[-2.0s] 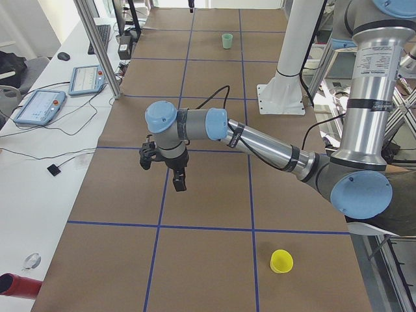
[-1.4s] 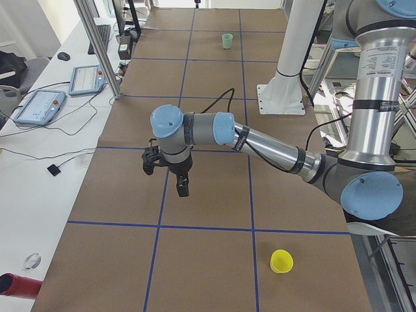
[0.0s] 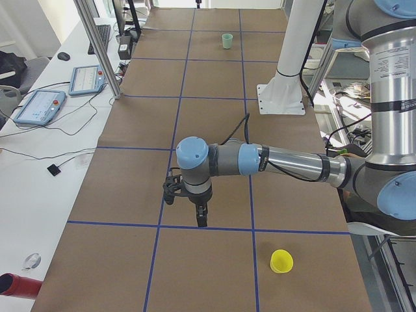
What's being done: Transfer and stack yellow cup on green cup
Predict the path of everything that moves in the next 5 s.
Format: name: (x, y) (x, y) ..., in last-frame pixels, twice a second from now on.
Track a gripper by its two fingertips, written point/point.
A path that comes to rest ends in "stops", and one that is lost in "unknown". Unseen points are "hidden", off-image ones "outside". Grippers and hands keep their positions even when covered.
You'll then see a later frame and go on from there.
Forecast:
robot's left gripper: (204, 224)/(204, 201) (205, 223)/(205, 200) (200, 219)/(201, 196) (202, 217)/(199, 195) (205, 210)/(195, 193) (212, 214)/(197, 203) (236, 232)/(216, 228) (262, 236)/(240, 240) (278, 243)/(256, 250) (287, 250)/(267, 258) (291, 259)/(270, 268)
robot's right gripper: (199, 11)/(201, 6) (199, 11)/(201, 6) (200, 11)/(202, 7) (200, 12)/(202, 7) (199, 12)/(201, 8) (200, 16)/(200, 11) (201, 20)/(201, 16) (201, 23)/(201, 18) stops

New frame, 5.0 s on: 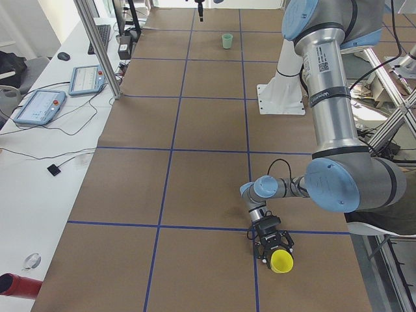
yellow cup: (281, 261) (277, 266) (273, 271) (268, 276) (210, 261) (170, 227) (161, 183) (167, 136) (173, 94) (182, 87) (190, 82)
robot's left gripper: (291, 260)/(271, 268) (292, 267)/(274, 274) (294, 274)/(279, 280) (280, 285)/(261, 289) (220, 275)/(203, 270) (175, 242)/(166, 232) (145, 185)/(144, 174) (144, 134)/(147, 125) (168, 103)/(175, 96) (181, 92)/(189, 87) (186, 87)/(195, 83)
robot's right gripper: (202, 24)/(201, 19) (202, 23)/(201, 19) (202, 23)/(202, 19) (202, 24)/(201, 19) (201, 24)/(201, 19) (199, 24)/(198, 20) (191, 28)/(190, 24) (184, 36)/(185, 32) (183, 43)/(185, 39) (186, 54)/(189, 51) (188, 59)/(191, 56)

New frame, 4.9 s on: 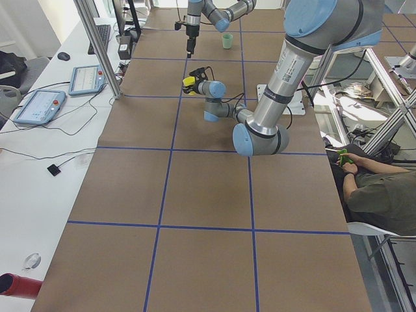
yellow cup: (189, 83) (192, 80) (195, 77) (197, 75) stops
robot's left gripper: (185, 88)/(194, 84) (191, 84)/(200, 80) (192, 80)/(200, 76) stops
robot's right gripper: (188, 58)/(191, 55) (189, 62)/(192, 59) (194, 68)/(197, 64) (197, 70)/(199, 67) (199, 71)/(201, 68) (198, 71)/(201, 68) (195, 71)/(198, 69) stops

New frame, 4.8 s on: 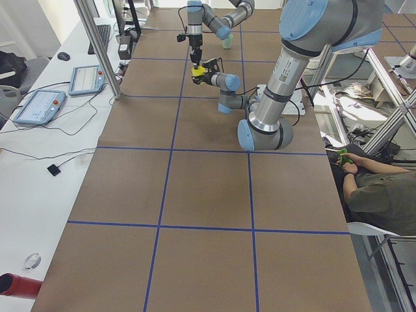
yellow cup: (198, 73) (198, 71) (198, 69) (194, 61) (188, 44) (195, 33) (208, 27) (221, 21) (224, 25) (226, 29) (226, 31)
robot's left gripper: (193, 77)/(201, 73) (193, 77)/(202, 72) (193, 75)/(204, 69) (193, 74)/(204, 68) (191, 74)/(201, 68) (166, 90)/(175, 81) (144, 109)/(151, 99) (135, 122)/(141, 110) stops
robot's right gripper: (195, 70)/(196, 69) (196, 69)/(196, 69) (197, 67)/(197, 67) (195, 59)/(195, 59) (188, 39)/(188, 39) (194, 24)/(194, 24) (211, 18)/(211, 18) (221, 18)/(221, 18) (222, 23)/(222, 22) (223, 25)/(223, 25) (224, 26)/(224, 26)

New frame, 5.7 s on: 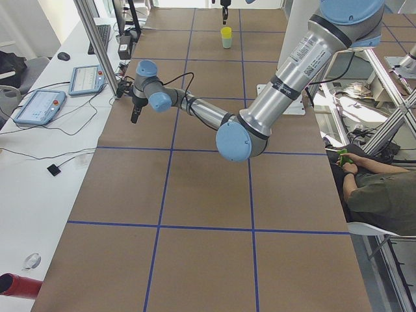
robot's left gripper: (135, 123)/(140, 110) (136, 123)/(141, 110) (134, 132)/(139, 119) (149, 161)/(156, 145) (176, 157)/(181, 140) (179, 165)/(186, 148) (174, 183)/(183, 165) (181, 200)/(188, 181) (184, 204)/(191, 184) (189, 206)/(195, 186) (189, 204)/(195, 184)
robot's right gripper: (224, 27)/(224, 26) (224, 28)/(223, 24) (210, 24)/(210, 20) (198, 23)/(198, 18) (195, 22)/(196, 18) (193, 20)/(195, 16) (195, 17)/(197, 13) stops

